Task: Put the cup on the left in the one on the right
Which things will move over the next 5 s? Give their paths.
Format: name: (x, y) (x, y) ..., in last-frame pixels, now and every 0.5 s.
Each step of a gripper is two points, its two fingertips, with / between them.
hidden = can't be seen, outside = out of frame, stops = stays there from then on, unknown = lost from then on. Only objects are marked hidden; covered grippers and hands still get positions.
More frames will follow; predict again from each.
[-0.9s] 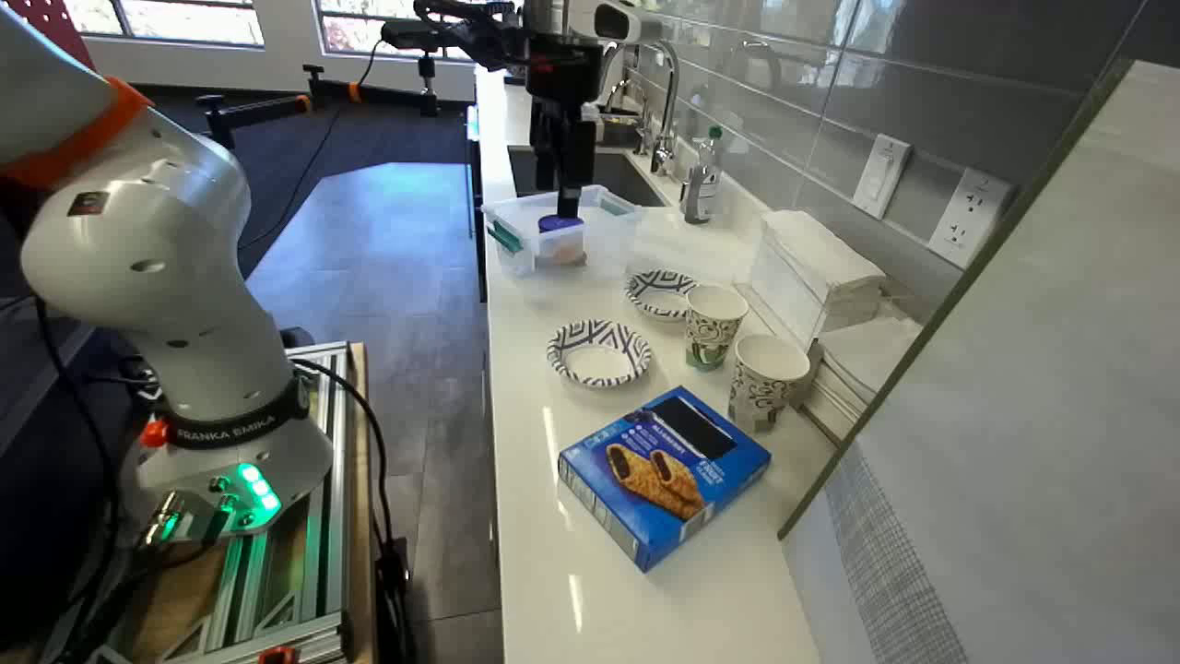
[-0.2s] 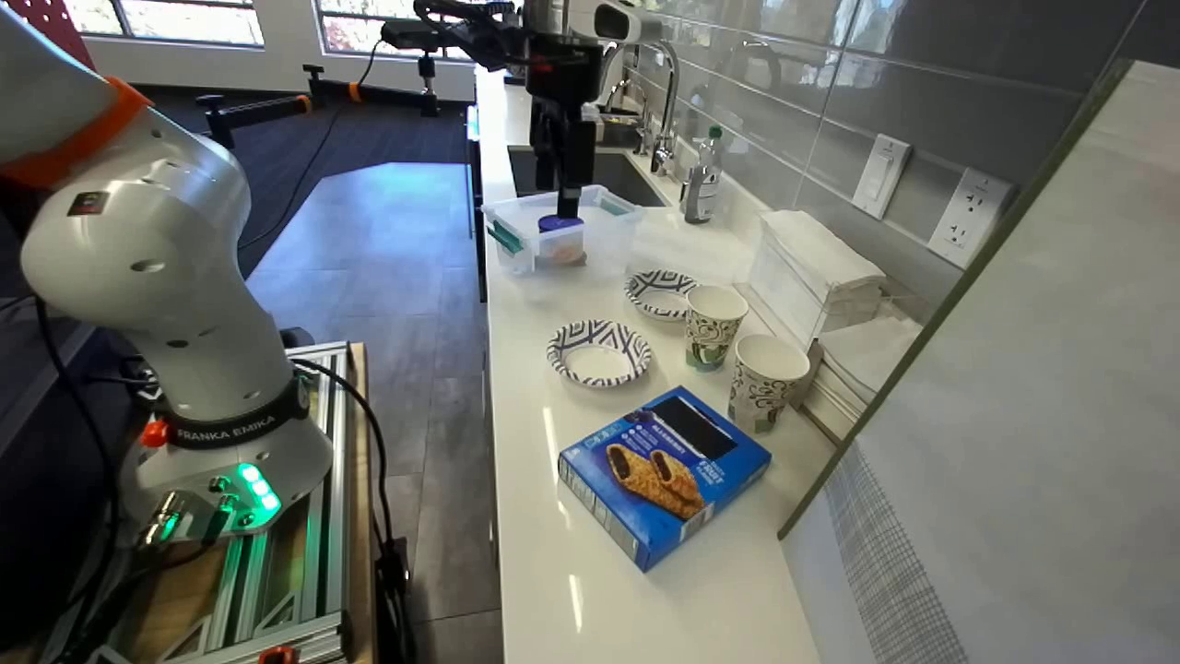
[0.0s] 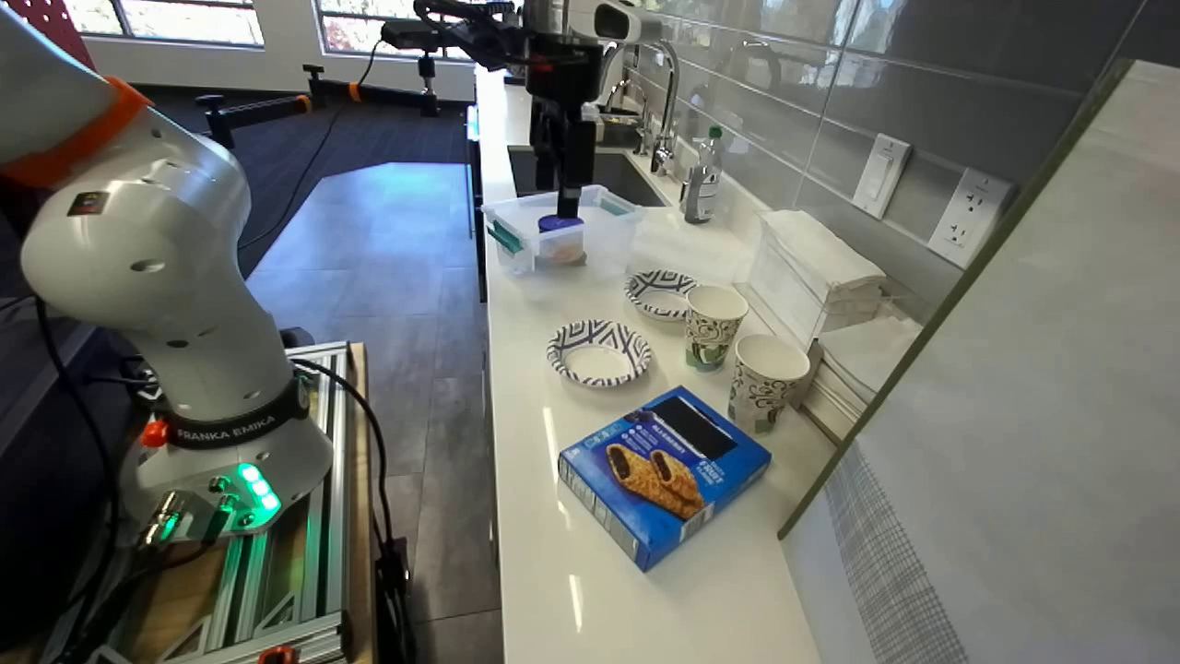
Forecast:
patterned paper cup: (712, 326) (712, 326) (712, 326) (712, 326) (712, 326) (712, 325) (720, 302) (734, 263) (752, 258) (765, 279) (780, 295)
gripper: (568, 219)/(546, 192) (570, 219)/(549, 192) (628, 251)/(609, 223) (685, 288)/(662, 258) (712, 302)/(692, 279) (706, 296)/(702, 291) (718, 274)/(717, 273) (730, 223)/(729, 223) (746, 212)/(745, 212) (756, 236)/(756, 235) (777, 251)/(776, 251)

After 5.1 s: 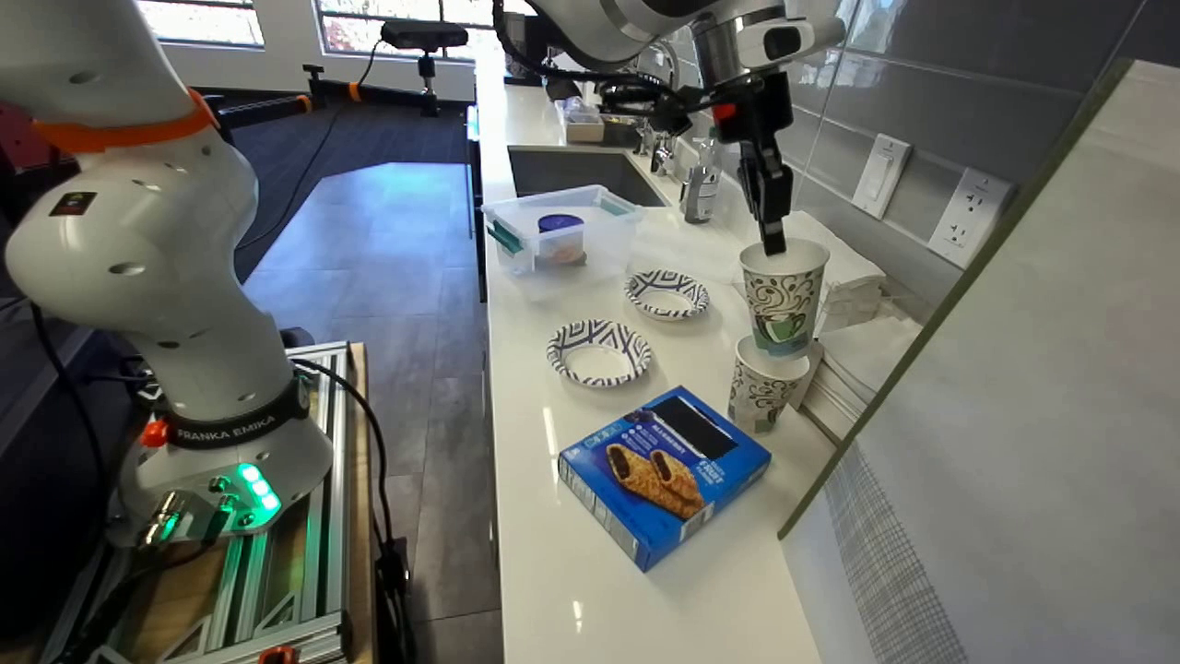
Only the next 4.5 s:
patterned paper cup: (782, 297) (771, 306) (769, 325) (768, 343) (767, 358) (766, 368) stops
gripper: (778, 253)/(777, 252) (769, 263)/(768, 262) (769, 283)/(769, 282) (768, 305)/(768, 303) (769, 319)/(769, 317) (771, 329)/(769, 321) (782, 320)/(771, 292) (746, 260)/(725, 237) (681, 210)/(663, 198) (642, 181)/(630, 169)

